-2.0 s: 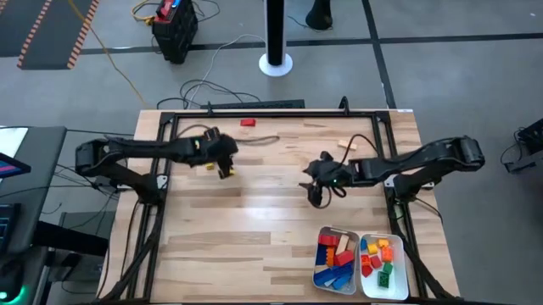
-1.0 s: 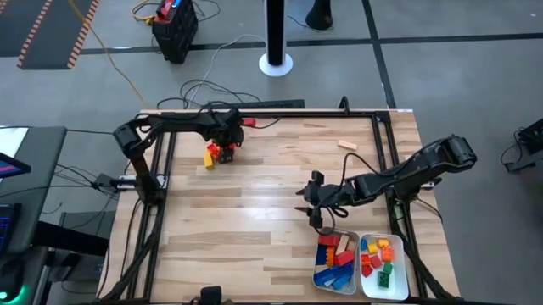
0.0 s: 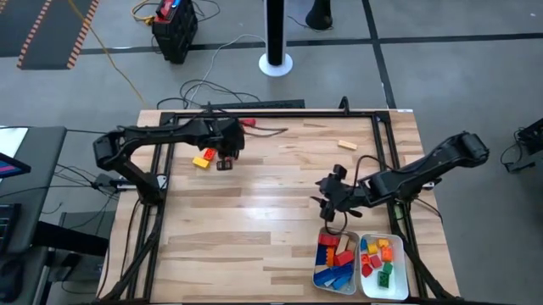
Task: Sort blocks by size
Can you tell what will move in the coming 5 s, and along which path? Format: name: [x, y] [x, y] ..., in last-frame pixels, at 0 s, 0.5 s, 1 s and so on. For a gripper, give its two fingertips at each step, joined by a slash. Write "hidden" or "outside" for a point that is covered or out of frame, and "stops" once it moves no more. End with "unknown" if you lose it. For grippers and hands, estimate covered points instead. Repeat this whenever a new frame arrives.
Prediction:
orange studded brick: hidden hidden hidden hidden hidden [285, 195] [310, 232] [322, 250] [321, 261] [322, 266] hidden
robot's left gripper: [232, 148]/[232, 151] [232, 155]/[222, 164] [232, 151]/[220, 155] [230, 151]/[224, 153] [248, 152]/[244, 157] [291, 191]/[288, 199] [315, 230]/[311, 239] [328, 249]/[325, 258] [326, 254]/[319, 267] [309, 244]/[300, 256] [272, 201]/[271, 215]
robot's right gripper: [311, 197]/[315, 184] [308, 198]/[313, 184] [308, 200]/[312, 186] [308, 201]/[312, 187] [318, 194]/[324, 181] [326, 183]/[335, 171] [330, 179]/[339, 168] [330, 178]/[340, 168] [330, 179]/[340, 168] [328, 207]/[333, 193] [311, 242]/[312, 226]

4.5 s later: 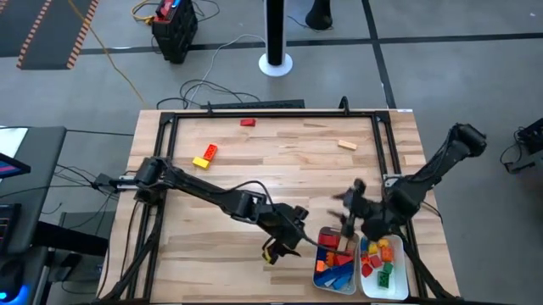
orange studded brick: [322, 266] hidden hidden hidden hidden hidden hidden hidden hidden hidden [333, 268]
yellow block: [201, 162] hidden hidden hidden hidden hidden hidden hidden hidden hidden [248, 186]
large red block: [327, 240] [329, 240] [331, 240] [335, 240] hidden [334, 235] hidden hidden hidden hidden [333, 252]
robot's left gripper: [309, 244]/[300, 256] [272, 201]/[271, 215] [230, 168]/[234, 180] [218, 161]/[223, 172] [207, 155]/[212, 166] [194, 161]/[193, 171] [197, 158]/[195, 168] [198, 167]/[196, 177] [201, 166]/[199, 175] [205, 168]/[205, 174] [246, 184]/[245, 192]
robot's right gripper: [328, 207]/[333, 193] [311, 242]/[312, 226] [304, 273]/[302, 258] [320, 273]/[318, 259] [313, 248]/[313, 234] [310, 252]/[311, 238] [306, 250]/[307, 237] [305, 251]/[306, 238] [306, 251]/[306, 238] [303, 245]/[304, 232] [282, 232]/[283, 219]

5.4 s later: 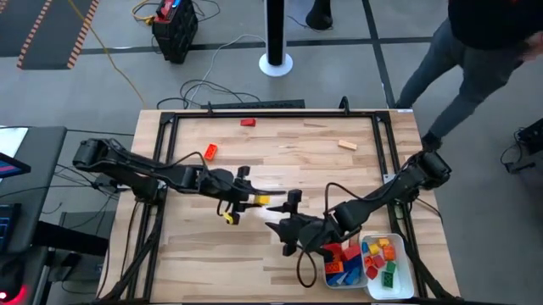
yellow block: [260, 199] [268, 208] [271, 212] [293, 217] [328, 225] [337, 228] [342, 230] stops
red-orange studded brick: [210, 152] [210, 152] [210, 152] [210, 152] [210, 152] [210, 152] [210, 152] hidden [210, 152] [215, 150] [229, 153]
robot's left gripper: [263, 196]/[261, 204] [272, 207]/[270, 216] [275, 207]/[273, 216] [273, 197]/[272, 211] [264, 189]/[264, 202] [258, 179]/[261, 191] [244, 162]/[248, 173] [213, 141]/[220, 149] [206, 150]/[215, 157] [208, 153]/[215, 159] [223, 155]/[227, 160]
robot's right gripper: [267, 223]/[268, 209] [261, 215]/[263, 200] [260, 217]/[261, 203] [274, 214]/[274, 204] [329, 234]/[332, 225] [343, 233]/[348, 222] [345, 220]/[352, 206] [333, 203]/[340, 190] [329, 207]/[336, 193] stops

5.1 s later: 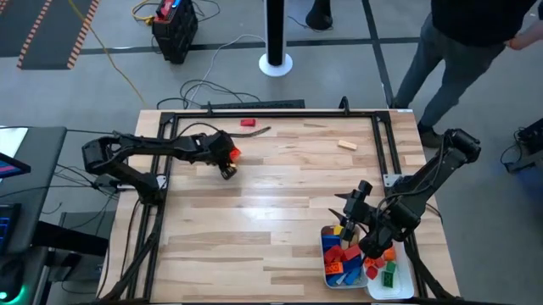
red-orange studded brick: [232, 154] [256, 172] [284, 197] [316, 234] [335, 251] [331, 253] stops
robot's left gripper: [227, 156]/[231, 162] [254, 173]/[256, 180] [276, 192]/[276, 200] [315, 233]/[313, 242] [333, 250]/[331, 259] [330, 239]/[325, 254] [319, 221]/[316, 234] [288, 187]/[288, 199] [272, 169]/[273, 180] stops
robot's right gripper: [329, 209]/[334, 194] [326, 211]/[332, 197] [324, 213]/[330, 199] [331, 196]/[339, 183] [343, 187]/[351, 175] [340, 180]/[350, 169] [345, 161]/[354, 150] [340, 146]/[349, 136] [346, 149]/[353, 140] stops

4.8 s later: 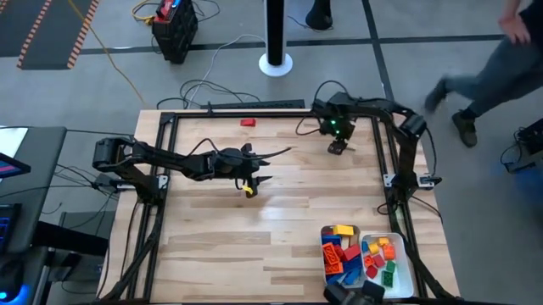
orange studded brick: [333, 268] [333, 266] [332, 265] [332, 264] [325, 262] [323, 262] [323, 262] [323, 262] [323, 262] [321, 262] [318, 262]
red-orange studded brick: [331, 253] [330, 252] [329, 250] [329, 250] [324, 248] [323, 247] [323, 247] [323, 247] [323, 247] [321, 247] [318, 247]
grey bin of large blocks: [342, 257] [342, 256] [341, 254] [341, 254] [336, 253] [335, 252] [335, 252] [335, 252] [335, 252] [332, 252] [329, 252]
large red block: [335, 252] [335, 251] [334, 249] [334, 249] [330, 248] [329, 248] [329, 248] [329, 248] [329, 248] [327, 248] [324, 248]
robot's right gripper: [344, 149]/[349, 139] [348, 149]/[351, 139] [343, 149]/[349, 140] [343, 154]/[351, 147] [333, 159]/[338, 152] [341, 142]/[345, 136] [345, 146]/[352, 135] [345, 149]/[350, 137] [346, 146]/[349, 138] [347, 143]/[348, 139] [348, 141]/[348, 139]

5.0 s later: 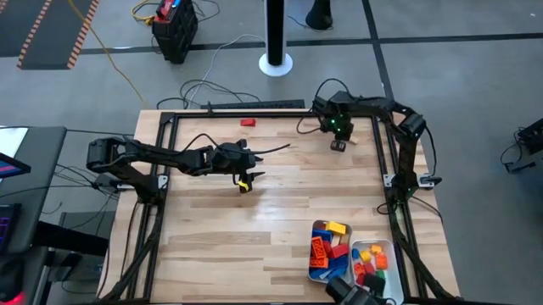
robot's left gripper: [263, 161]/[265, 173] [262, 162]/[263, 173] [261, 163]/[262, 174] [261, 163]/[262, 174] [261, 163]/[262, 174] [261, 163]/[263, 174] [261, 163]/[262, 174] [257, 154]/[260, 164] [246, 125]/[250, 134] [251, 120]/[252, 129] [250, 137]/[250, 146]
robot's right gripper: [348, 141]/[348, 139] [352, 142]/[353, 140] [350, 144]/[357, 136] [347, 141]/[354, 133] [347, 144]/[354, 135] [349, 144]/[355, 137] [350, 142]/[354, 137] [344, 127]/[351, 121] [317, 149]/[322, 142] [308, 170]/[311, 161] [308, 171]/[311, 162]

